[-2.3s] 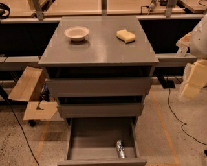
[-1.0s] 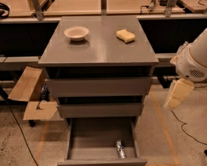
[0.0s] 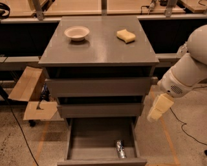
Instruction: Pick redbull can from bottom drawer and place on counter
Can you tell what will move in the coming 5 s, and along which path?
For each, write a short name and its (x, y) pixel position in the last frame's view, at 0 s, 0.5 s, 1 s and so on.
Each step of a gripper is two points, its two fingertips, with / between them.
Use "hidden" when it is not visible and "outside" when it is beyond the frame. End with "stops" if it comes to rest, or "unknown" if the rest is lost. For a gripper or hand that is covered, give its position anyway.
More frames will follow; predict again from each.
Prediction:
robot gripper: (151, 120)/(151, 112) (140, 127)/(140, 120) (135, 130)/(136, 123) (132, 131)/(132, 125) (129, 132)/(129, 126) (125, 134)/(126, 128) (123, 138)/(124, 133) (120, 142)/(120, 137) (114, 144)/(115, 139) (112, 146)/(113, 141) (110, 148)/(112, 143)

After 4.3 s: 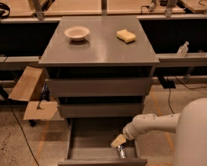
robot gripper: (113, 146)/(114, 140) (111, 148)/(112, 142) (110, 148)/(112, 143) (110, 148)/(112, 143) (110, 148)/(112, 143) (110, 148)/(112, 144) (110, 148)/(113, 144) (110, 148)/(113, 144) (110, 150)/(113, 146) (110, 152)/(113, 148) (113, 152)/(115, 149)

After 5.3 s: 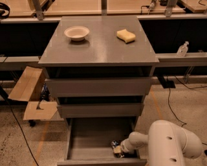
silver and blue Red Bull can: (117, 149) (118, 149) (119, 148) (120, 147) (126, 144) (132, 137) (139, 124) (144, 116) (148, 114) (166, 99) (183, 84)
robot gripper: (114, 151)/(116, 149) (115, 151)/(116, 150) (115, 150)/(117, 148) (117, 149)/(119, 147) (122, 146)/(124, 144) (128, 140)/(130, 137) (135, 126)/(136, 123) (139, 119)/(140, 116) (143, 118)/(144, 114) (160, 104)/(161, 99) (177, 90)/(178, 85)

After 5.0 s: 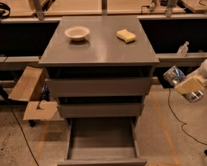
silver and blue Red Bull can: (183, 84) (178, 80) (172, 64) (169, 49) (157, 42) (142, 38) (126, 35) (123, 38) (119, 41) (116, 44) (114, 48)
robot gripper: (177, 90)/(178, 85) (171, 85)/(172, 80) (166, 69)/(167, 64) (162, 55)/(164, 50) (151, 47)/(153, 43) (136, 43)/(138, 39) (122, 39)/(123, 35) (118, 42)/(119, 38) (114, 45)/(116, 41) (110, 48)/(112, 43) (105, 51)/(107, 43)

